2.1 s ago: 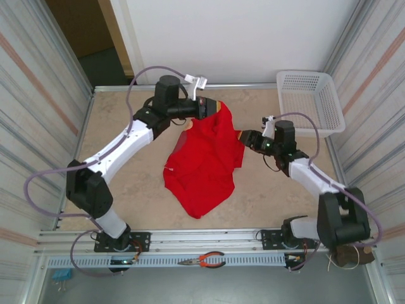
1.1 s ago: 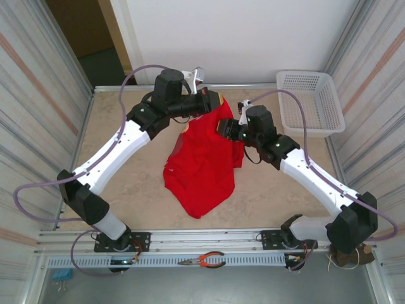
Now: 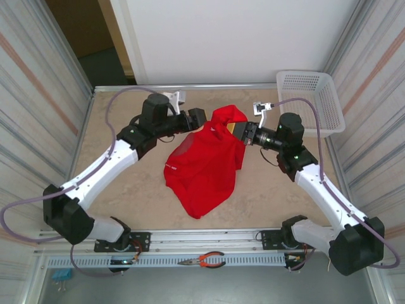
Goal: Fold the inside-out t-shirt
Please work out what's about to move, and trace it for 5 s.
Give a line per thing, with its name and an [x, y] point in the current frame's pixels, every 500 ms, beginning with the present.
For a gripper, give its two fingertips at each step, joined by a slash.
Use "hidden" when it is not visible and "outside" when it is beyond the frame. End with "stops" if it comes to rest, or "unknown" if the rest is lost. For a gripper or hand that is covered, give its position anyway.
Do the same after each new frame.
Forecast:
robot's left gripper: [197, 119]/[207, 116] [212, 118]/[224, 116] [224, 120]/[224, 120] [217, 109]/[217, 109] [217, 111]/[217, 111] [219, 113]/[219, 113] [210, 110]/[214, 106] [210, 120]/[216, 120] [227, 119]/[233, 121] [234, 114]/[234, 114] [229, 97]/[229, 97]
robot's right gripper: [229, 125]/[229, 125] [229, 125]/[229, 125] [234, 126]/[235, 126] [236, 131]/[242, 135] [231, 124]/[239, 122] [227, 125]/[227, 125] [239, 118]/[239, 118] [238, 110]/[238, 110] [238, 111]/[238, 111] [240, 108]/[242, 109] [232, 126]/[241, 126]

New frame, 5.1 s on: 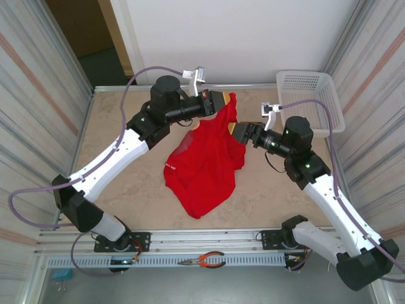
red t-shirt: [208, 159] [208, 159] [211, 159] [211, 159] [211, 162] [211, 164] [212, 165] [212, 166] [236, 117] [272, 116] [279, 117]
robot's left gripper: [229, 99]/[229, 99] [231, 101]/[231, 101] [208, 117]/[217, 115] [224, 113]/[232, 113] [238, 118]/[238, 118] [224, 111]/[224, 111] [171, 170]/[183, 167] [175, 178]/[179, 177] [151, 106]/[153, 105] [146, 114]/[154, 107] [208, 152]/[219, 149]
robot's right gripper: [231, 125]/[240, 124] [235, 115]/[235, 115] [241, 113]/[241, 113] [238, 116]/[238, 116] [242, 127]/[242, 127] [251, 156]/[259, 161] [256, 148]/[271, 155] [253, 161]/[253, 162] [307, 58]/[307, 58] [302, 55]/[302, 55] [296, 57]/[296, 57]

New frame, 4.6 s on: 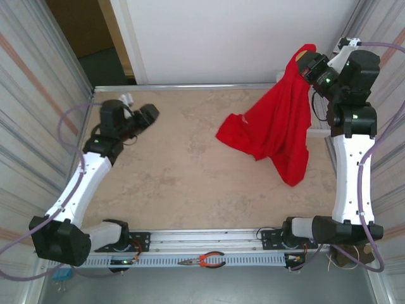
red t-shirt: [278, 120] [279, 116] [280, 111] [278, 108] [268, 110] [255, 113] [236, 123] [216, 133] [212, 136] [212, 136] [213, 143]
robot's left gripper: [149, 117]/[158, 110] [210, 152]/[222, 149] [233, 143]/[245, 140] [246, 133]/[246, 133] [209, 88]/[209, 88] [170, 89]/[170, 89] [143, 93]/[143, 93] [151, 95]/[158, 89] [167, 138]/[180, 134] [180, 174]/[193, 171] [192, 168]/[192, 168]
robot's right gripper: [301, 55]/[301, 55] [296, 57]/[296, 57] [305, 46]/[305, 46] [317, 40]/[317, 40] [327, 42]/[327, 42] [331, 40]/[331, 40] [290, 54]/[290, 54] [242, 69]/[251, 77] [250, 121]/[266, 130] [244, 169]/[260, 178] [253, 165]/[253, 165]

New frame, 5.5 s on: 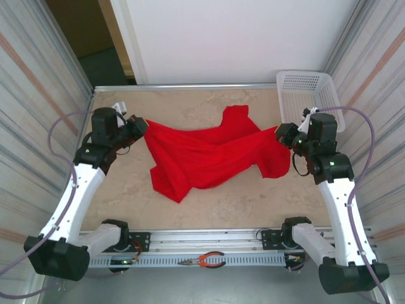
red t-shirt: [213, 153] [216, 161] [217, 160] [218, 158] [218, 156] [221, 122] [224, 82] [225, 102] [222, 95] [217, 89] [219, 54]
robot's left gripper: [147, 123]/[147, 123] [148, 139]/[156, 132] [170, 190]/[182, 187] [173, 194]/[186, 191] [166, 167]/[166, 167] [132, 105]/[132, 105] [119, 34]/[119, 34] [130, 85]/[130, 85] [104, 51]/[104, 51] [113, 20]/[113, 20] [102, 9]/[102, 9]
robot's right gripper: [279, 128]/[279, 128] [264, 135]/[275, 143] [270, 174]/[283, 185] [268, 181]/[278, 189] [288, 125]/[288, 125] [319, 69]/[319, 69] [333, 31]/[333, 31] [309, 82]/[309, 82] [344, 29]/[344, 29] [320, 16]/[320, 16] [340, 2]/[340, 2]

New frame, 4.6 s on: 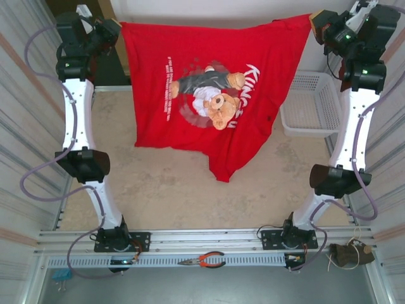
red t-shirt: [215, 88] [220, 47] [221, 81] [208, 104] [216, 57] [216, 114] [209, 144] stops
robot's left gripper: [117, 25]/[117, 25] [96, 9]/[96, 9] [95, 15]/[95, 15] [121, 35]/[121, 35] [118, 30]/[118, 30] [139, 137]/[139, 137] [141, 176]/[141, 176] [134, 182]/[143, 173] [129, 145]/[140, 135] [131, 111]/[141, 104] [141, 110]/[143, 109]
robot's right gripper: [315, 16]/[315, 16] [347, 7]/[347, 7] [357, 9]/[357, 9] [296, 16]/[296, 16] [300, 14]/[300, 14] [262, 160]/[262, 160] [268, 191]/[268, 191] [274, 184]/[281, 194] [262, 177]/[269, 183] [256, 172]/[263, 177] [260, 179]/[266, 184]

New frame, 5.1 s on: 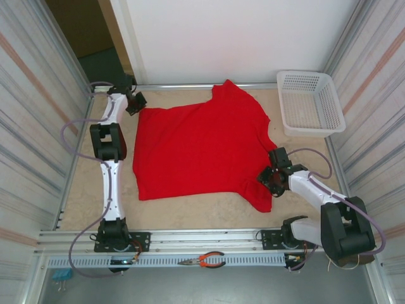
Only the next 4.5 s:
robot's left gripper: [143, 107]/[143, 107] [128, 107]/[135, 99] [140, 163]/[149, 157] [142, 190]/[148, 187] [144, 189]/[149, 188] [142, 193]/[145, 192] [134, 186]/[134, 186] [129, 188]/[130, 188] [131, 187]/[132, 187] [132, 186]/[132, 186]
robot's right gripper: [260, 180]/[267, 185] [261, 180]/[267, 185] [259, 176]/[266, 181] [260, 179]/[267, 185] [261, 179]/[268, 185] [262, 179]/[269, 185] [263, 180]/[270, 186] [261, 181]/[270, 188] [249, 202]/[263, 207] [251, 213]/[252, 213]

